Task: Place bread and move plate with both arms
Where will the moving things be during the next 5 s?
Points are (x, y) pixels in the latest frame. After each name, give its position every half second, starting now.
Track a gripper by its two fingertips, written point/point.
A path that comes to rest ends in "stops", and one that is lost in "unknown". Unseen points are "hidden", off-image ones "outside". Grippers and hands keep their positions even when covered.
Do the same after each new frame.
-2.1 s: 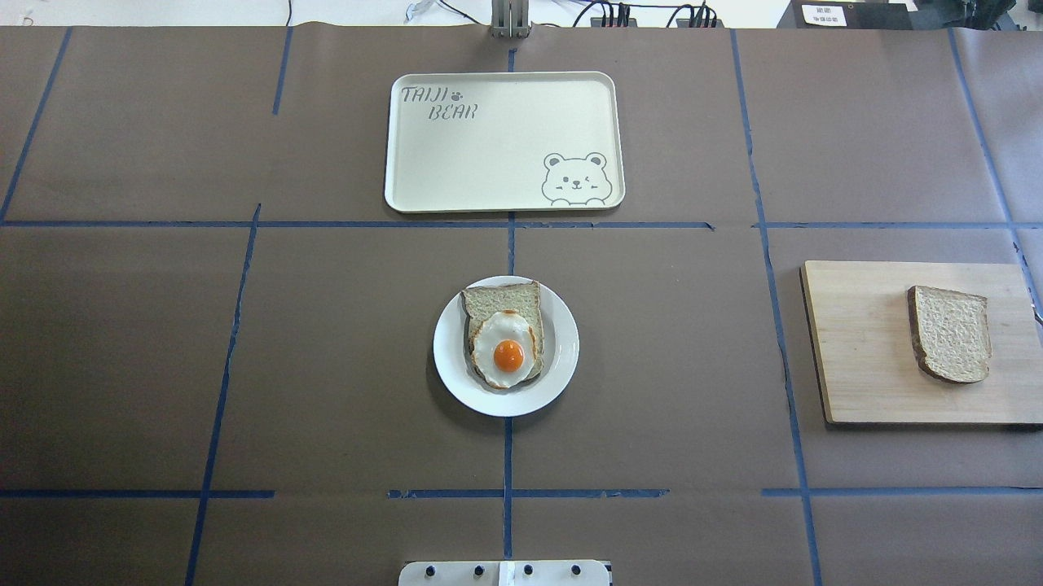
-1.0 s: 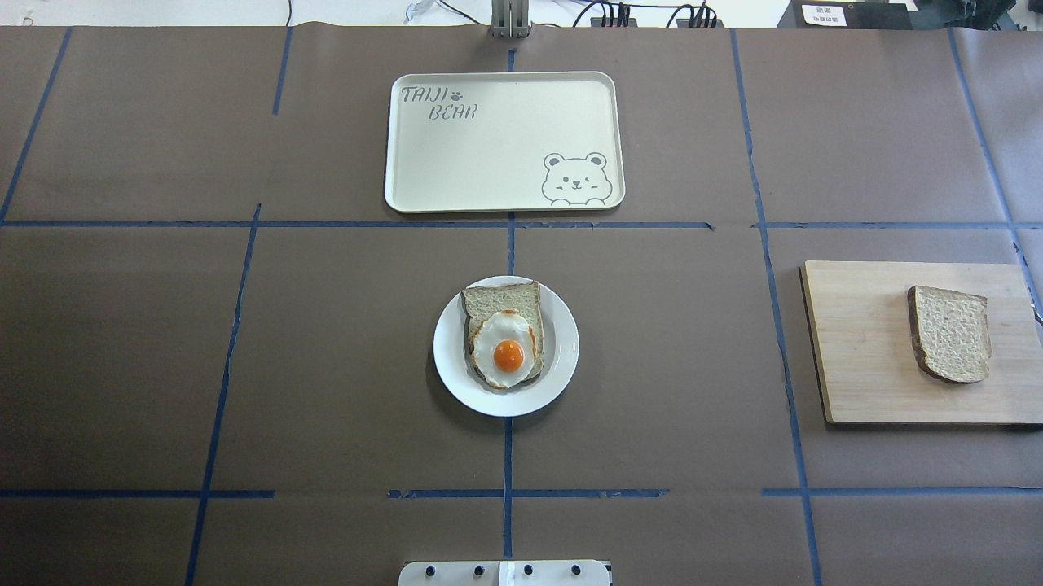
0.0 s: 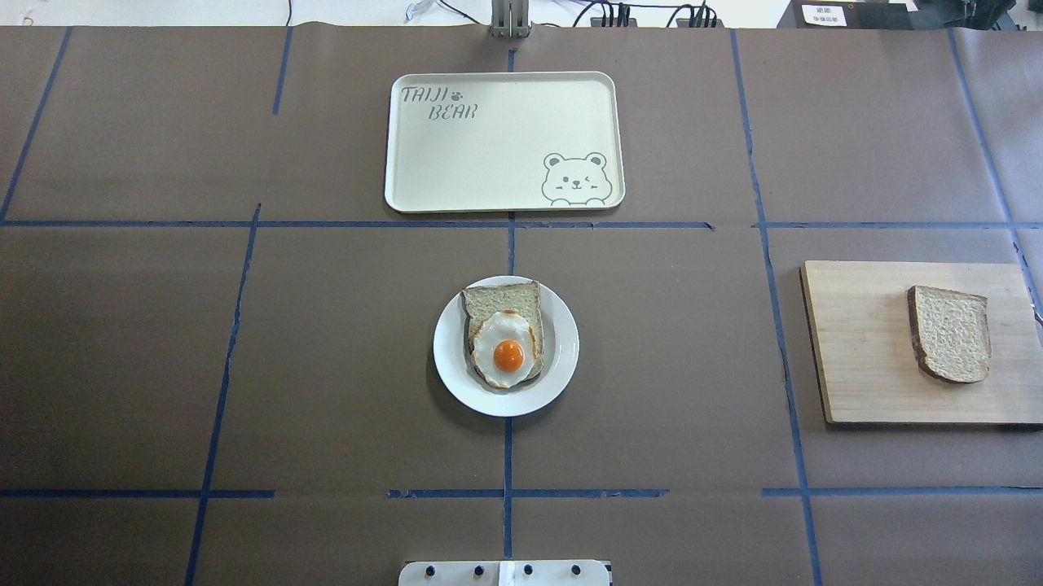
plain bread slice: (950, 334) (950, 334) (950, 334) (950, 334) (950, 334) (950, 334) (951, 334) (952, 334) (955, 335) (943, 335) (925, 325)
robot's right gripper: outside outside outside (986, 303)/(1040, 316) (959, 324)/(1013, 336) (960, 332)/(1013, 343) (960, 334)/(1006, 344) (962, 335)/(999, 343) (972, 338)/(983, 340) (969, 338)/(973, 339) (969, 326)/(972, 327)

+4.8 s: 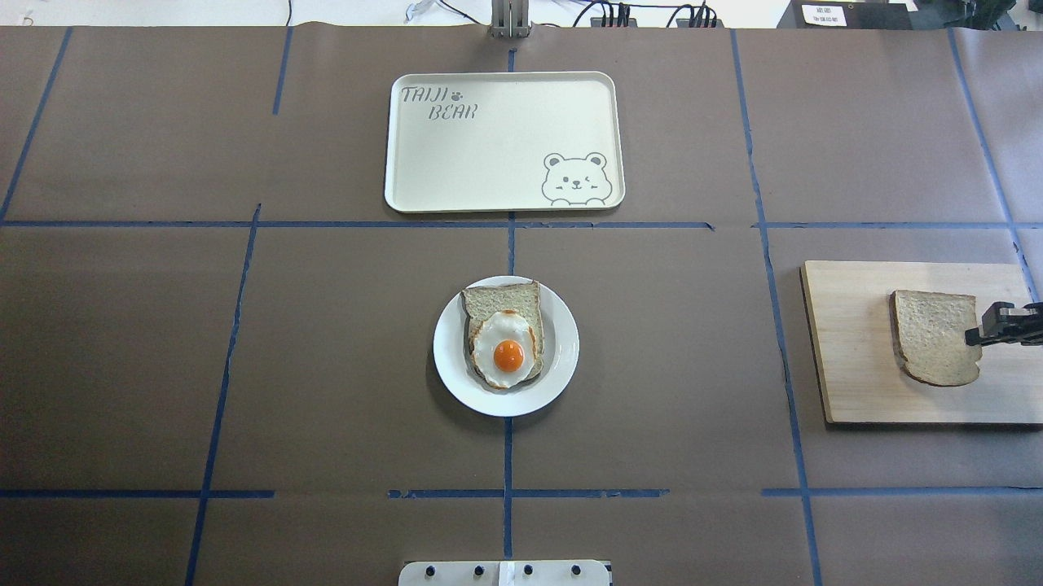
plain bread slice: (935, 337) (911, 311) (822, 262) (723, 210) (574, 248) (503, 301) (499, 320) (500, 332) stops
robot's right gripper: (969, 337)/(973, 338) (954, 307)/(956, 308) (888, 243)/(889, 244) (764, 198)/(765, 199) (606, 244)/(607, 245) (531, 303)/(532, 303) (525, 330)/(527, 330) (532, 334)/(533, 335) (538, 329)/(539, 329) (530, 326)/(549, 327) (529, 294)/(579, 302)

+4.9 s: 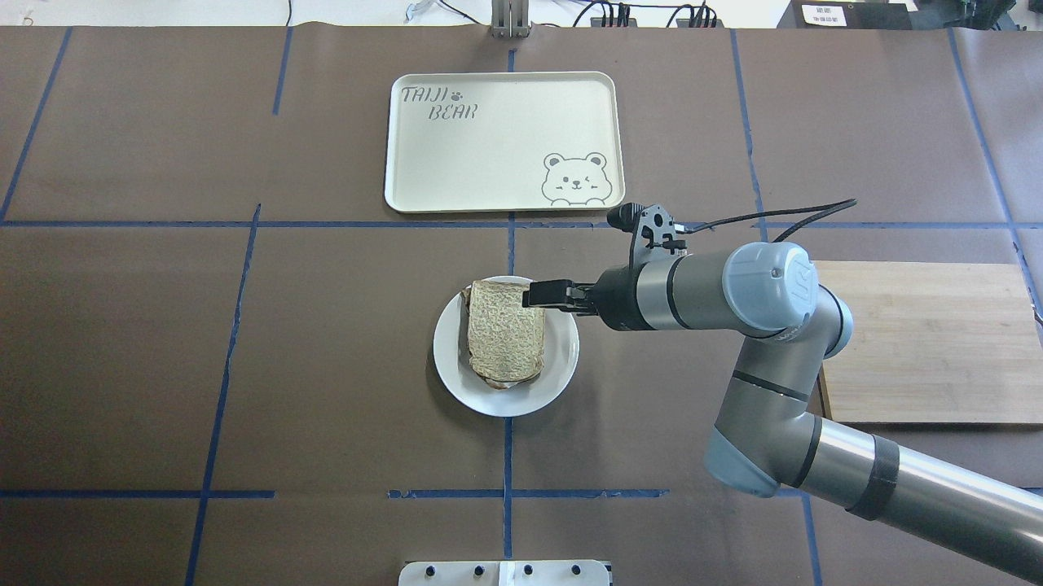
robot's left gripper: outside outside outside/(35, 202) (122, 228)/(167, 206) (250, 258)/(279, 223) (331, 304)/(354, 267) (407, 331)/(429, 306) (423, 346)/(441, 328) (435, 362)/(452, 346) (452, 365)/(467, 350) (460, 366)/(470, 357)
robot's right gripper: (527, 300)/(573, 308) (577, 236)/(631, 249) (659, 226)/(722, 225) (750, 225)/(818, 214) (856, 205)/(921, 190) (900, 202)/(962, 190) (910, 200)/(972, 190) (914, 202)/(975, 193) (916, 201)/(977, 193) (922, 199)/(983, 192) (934, 195)/(994, 188)

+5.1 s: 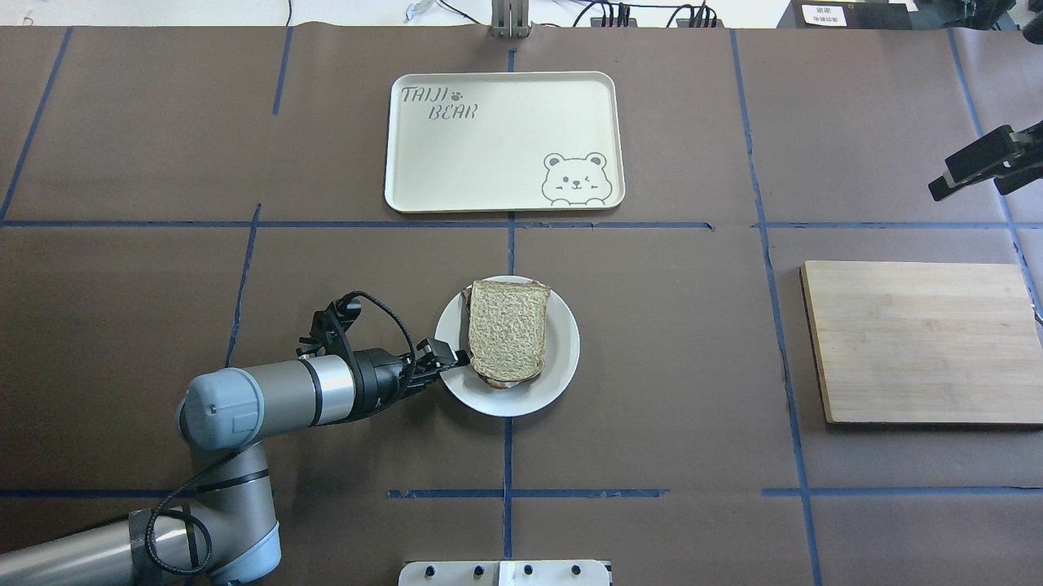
plain bread slice: (508, 330) (517, 327) (526, 318) (525, 255) (511, 151) (499, 121) stops
round white plate: (507, 345) (515, 342) (523, 335) (526, 275) (516, 175) (504, 139) (506, 134) (499, 133) stops
bread slice with fried egg: (505, 334) (512, 332) (519, 325) (518, 265) (504, 165) (493, 134) stops
robot's left gripper: (461, 367)/(471, 358) (469, 365)/(472, 362) (482, 360)/(484, 358) (498, 311)/(499, 309) (486, 204)/(487, 202) (485, 174)/(486, 172) (489, 171)/(491, 167) (454, 165)/(471, 128) (362, 145)/(395, 98) (196, 135)/(246, 100) outside/(56, 113)
robot's right gripper: (934, 194)/(995, 188) (942, 190)/(1003, 184) (947, 190)/(1009, 185) (972, 189)/(1036, 187) (1005, 182)/outside (1036, 187)/outside outside outside outside outside outside

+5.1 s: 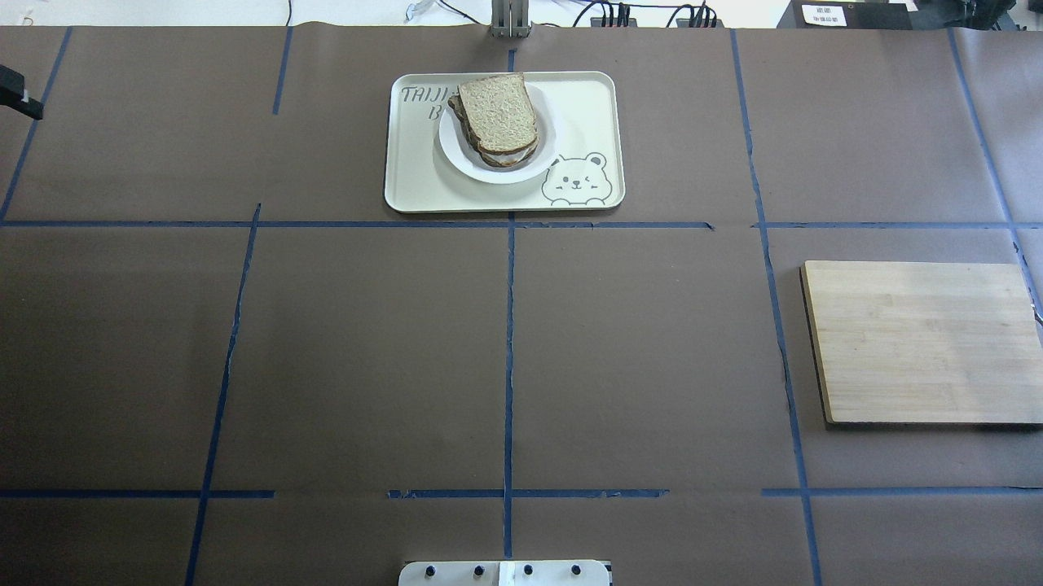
robot's left gripper: outside/(37, 115) outside outside outside outside stops

